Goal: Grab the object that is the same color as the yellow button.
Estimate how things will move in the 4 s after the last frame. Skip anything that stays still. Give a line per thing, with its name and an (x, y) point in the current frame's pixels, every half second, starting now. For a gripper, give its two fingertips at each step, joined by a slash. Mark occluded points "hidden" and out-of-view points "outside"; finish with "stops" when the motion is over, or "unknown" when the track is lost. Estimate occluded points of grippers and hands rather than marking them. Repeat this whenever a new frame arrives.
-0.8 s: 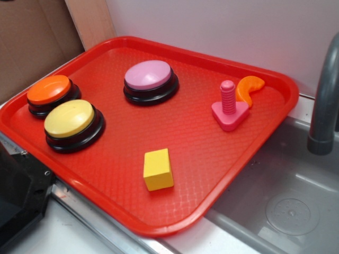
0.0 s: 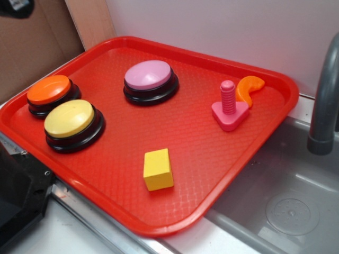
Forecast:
yellow block: (158, 169) (158, 169) (158, 169) (158, 169) (158, 169) (158, 169) (158, 168) (144, 140) (117, 85)
robot's right gripper: outside/(28, 27) (24, 60)/(72, 57) (75, 116)/(131, 100) (122, 166)/(176, 157) (139, 186)/(192, 181) (144, 195)/(195, 188) (146, 200)/(191, 196) (145, 185)/(184, 180) (114, 103)/(150, 102)

